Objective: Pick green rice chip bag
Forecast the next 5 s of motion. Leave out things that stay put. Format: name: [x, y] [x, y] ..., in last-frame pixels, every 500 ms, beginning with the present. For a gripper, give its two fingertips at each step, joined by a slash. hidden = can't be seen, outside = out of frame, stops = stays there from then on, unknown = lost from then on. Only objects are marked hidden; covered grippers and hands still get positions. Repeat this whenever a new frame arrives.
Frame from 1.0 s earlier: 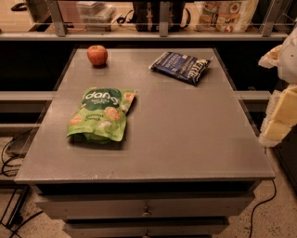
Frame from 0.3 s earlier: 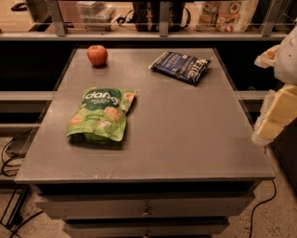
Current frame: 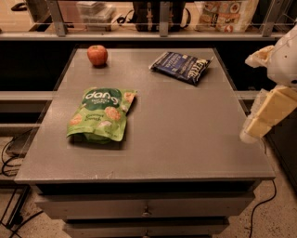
green rice chip bag: [101, 115] [101, 115] [101, 115] [101, 115] [101, 115] [101, 115] [101, 115] [100, 115] [96, 115] [94, 112] [97, 111]
robot gripper: [247, 138]/[247, 61] [212, 141]/[214, 66] [195, 143]/[198, 69] [180, 145]/[187, 73] [151, 145]/[164, 79] [122, 146]/[142, 86] [98, 148]/[125, 93] [86, 149]/[117, 98] [80, 146]/[110, 102] [88, 134]/[104, 108] [93, 128]/[100, 113]

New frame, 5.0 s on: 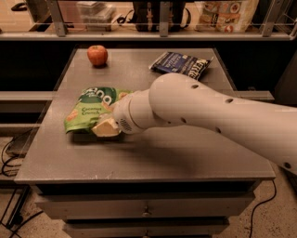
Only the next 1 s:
green rice chip bag: [97, 111] [108, 97] [122, 77]
robot gripper: [93, 128]/[100, 113] [112, 109]/[117, 99] [131, 88]/[136, 77]

